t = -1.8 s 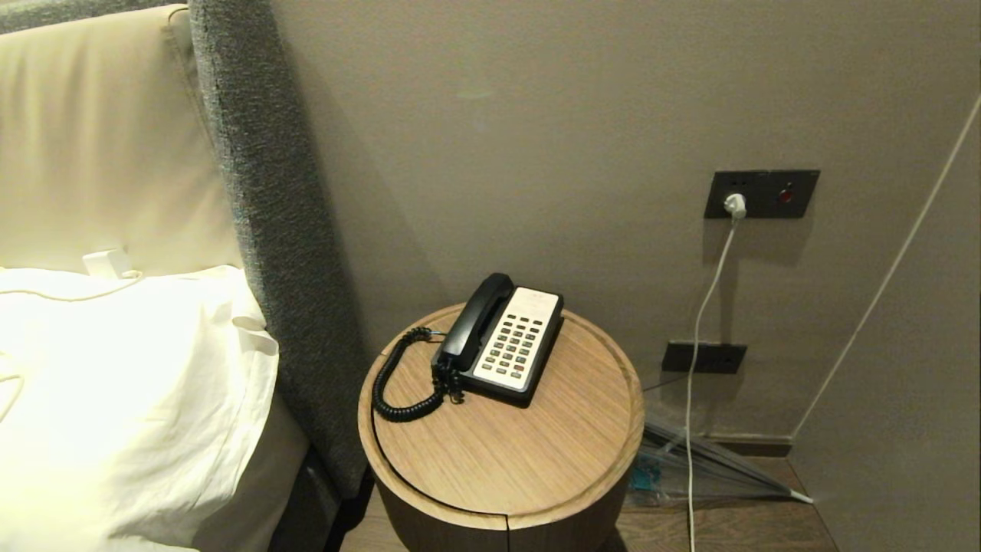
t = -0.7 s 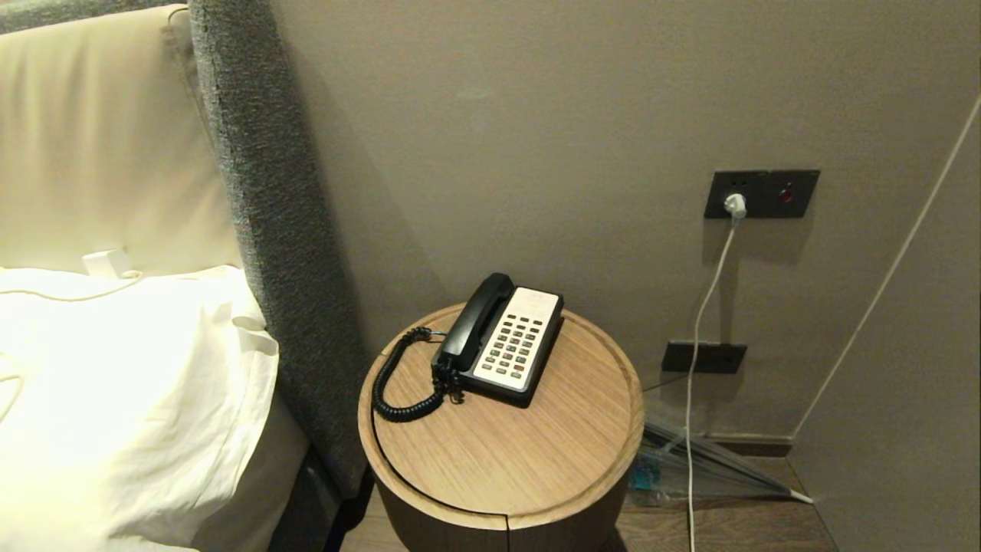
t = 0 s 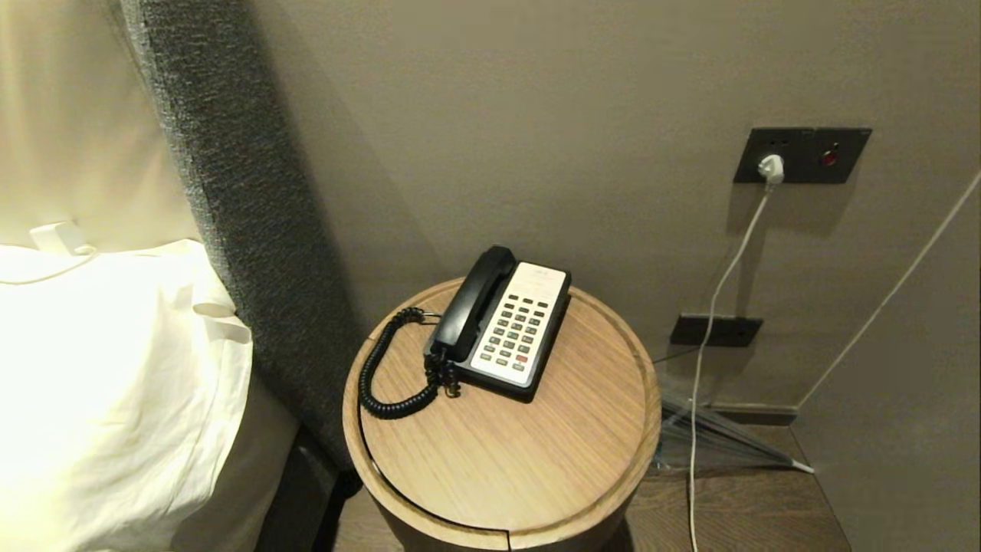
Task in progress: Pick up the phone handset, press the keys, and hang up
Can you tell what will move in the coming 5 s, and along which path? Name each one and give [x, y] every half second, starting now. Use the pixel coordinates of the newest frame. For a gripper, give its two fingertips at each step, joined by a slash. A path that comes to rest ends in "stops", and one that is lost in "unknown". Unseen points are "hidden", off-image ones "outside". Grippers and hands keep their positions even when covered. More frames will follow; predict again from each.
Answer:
black phone handset: [471, 302] [469, 291] [466, 279] [462, 269] stops
robot's left gripper: outside outside outside outside outside outside [86, 212]/[90, 213] [355, 234]/[368, 238] [389, 221]/[453, 256] [398, 235]/[481, 284] [403, 244]/[494, 291]

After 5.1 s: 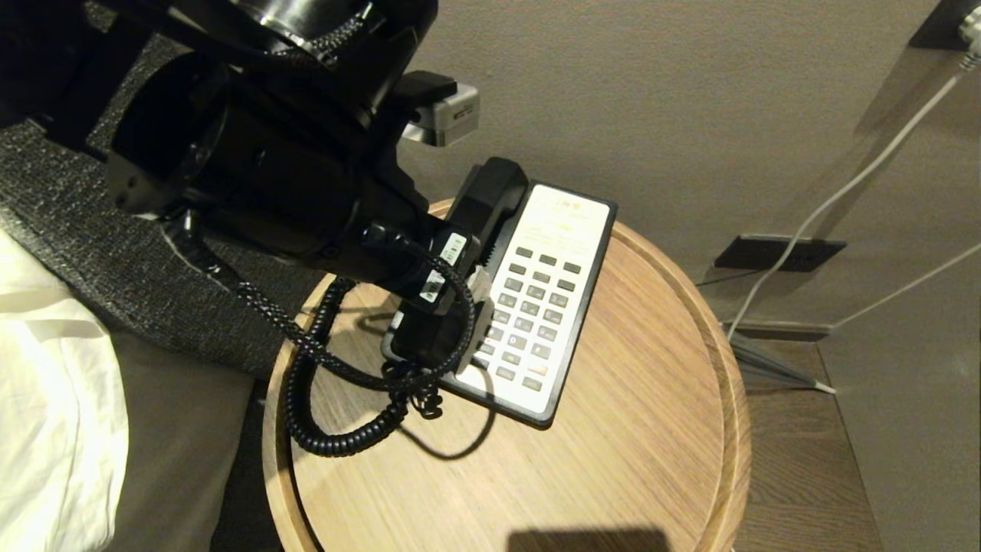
black phone handset: [460, 262] [458, 261] [418, 235] [386, 215] hidden hidden hidden hidden hidden hidden hidden
robot's left gripper: [411, 249]/[487, 287] [431, 261]/[467, 277] [410, 241]/[450, 255] [266, 137]/[313, 126] outside outside stops
robot's right gripper: outside outside outside outside outside outside outside outside outside outside [858, 239]/[859, 239]

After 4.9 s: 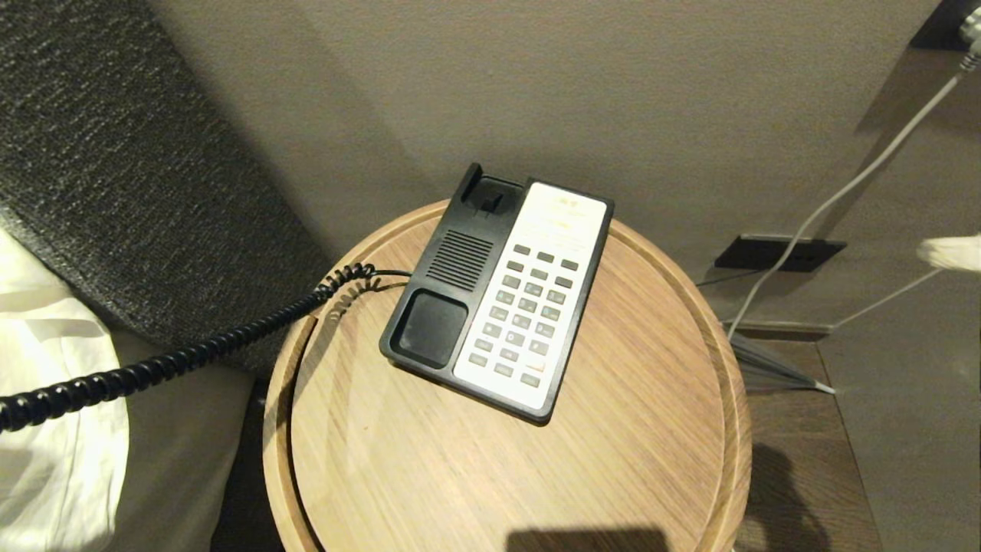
robot's right gripper: [931, 253]/[932, 253] [599, 213]/[600, 213] [574, 263]/[576, 263] [570, 287]/[572, 287] [555, 287]/[557, 287] [552, 296]/[553, 296] [555, 295]/[556, 295] [555, 314]/[557, 314] [548, 311]/[550, 310] [549, 316]/[551, 316] [550, 318]/[552, 318]

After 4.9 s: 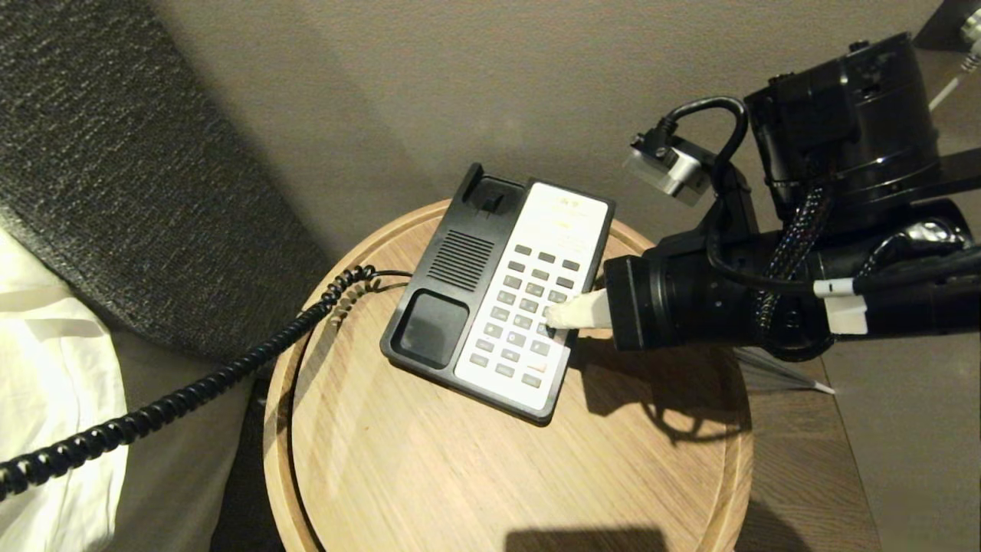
robot's right gripper: [550, 318]/[552, 318] [550, 327]/[552, 327] [551, 337]/[552, 337] [558, 327]/[560, 326] [557, 266]/[560, 265] [569, 345]/[589, 335] [534, 380]/[597, 344] [517, 375]/[566, 348] [533, 384]/[535, 382] [531, 389]/[534, 388] [533, 375]/[535, 374]

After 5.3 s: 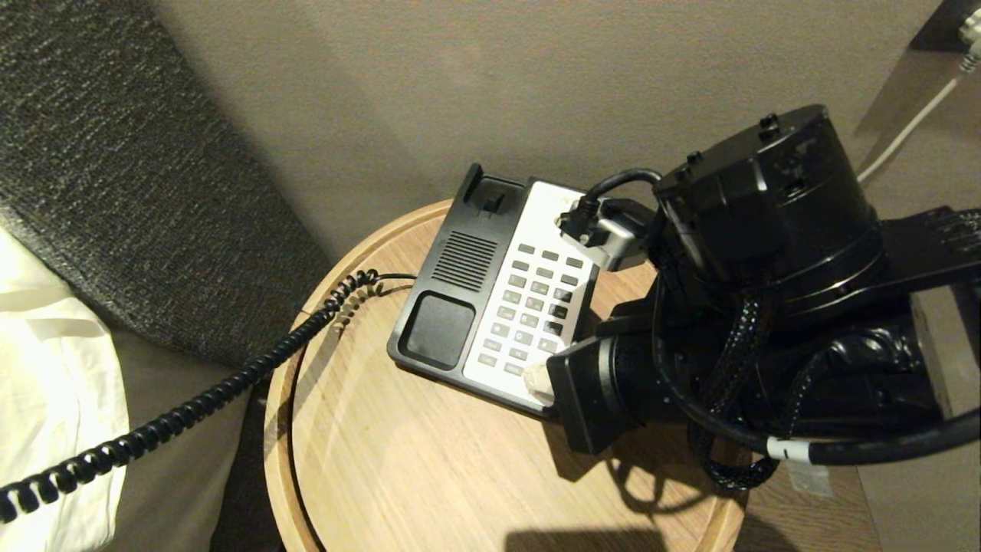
black phone handset: hidden hidden hidden hidden [372, 223] [438, 243] [453, 263] [456, 267] [459, 263] stops
robot's left gripper: outside outside outside [87, 236]/[77, 227] [341, 213]/[388, 220] [413, 232]/[459, 241] [423, 263]/[467, 274] [426, 266]/[469, 277] [430, 270]/[472, 281] [426, 256]/[466, 267] [428, 258]/[468, 269]
robot's right gripper: [535, 374]/[537, 373] [537, 365]/[539, 364] [556, 347]/[558, 346] [681, 293]/[683, 293] [784, 258]/[787, 258] [827, 273]/[829, 273] [835, 277]/[837, 277] [840, 282]/[842, 282] [845, 291]/[847, 291] [856, 292]/[858, 292] [858, 292]/[860, 292]

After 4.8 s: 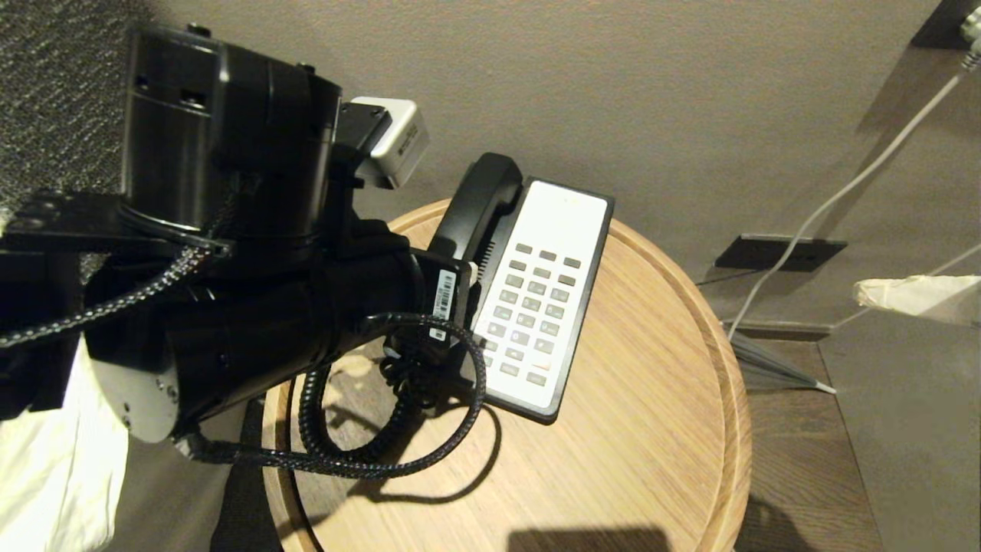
robot's left gripper: [428, 257]/[467, 268] [430, 263]/[469, 275] [432, 267]/[471, 279] [423, 275]/[479, 293] [409, 259]/[496, 286] [352, 227]/[459, 249] [204, 184]/[233, 183] [29, 183]/[30, 182] outside outside outside
robot's right gripper: [858, 291]/[860, 291] [859, 292]/[862, 292] [859, 294]/[862, 294] [859, 295]/[861, 295] [860, 298]/[862, 297] [839, 311]/[841, 311] [712, 357]/[714, 357] [592, 376]/[594, 375] [562, 387]/[564, 386] [543, 386]/[545, 385] [537, 390]/[540, 389]

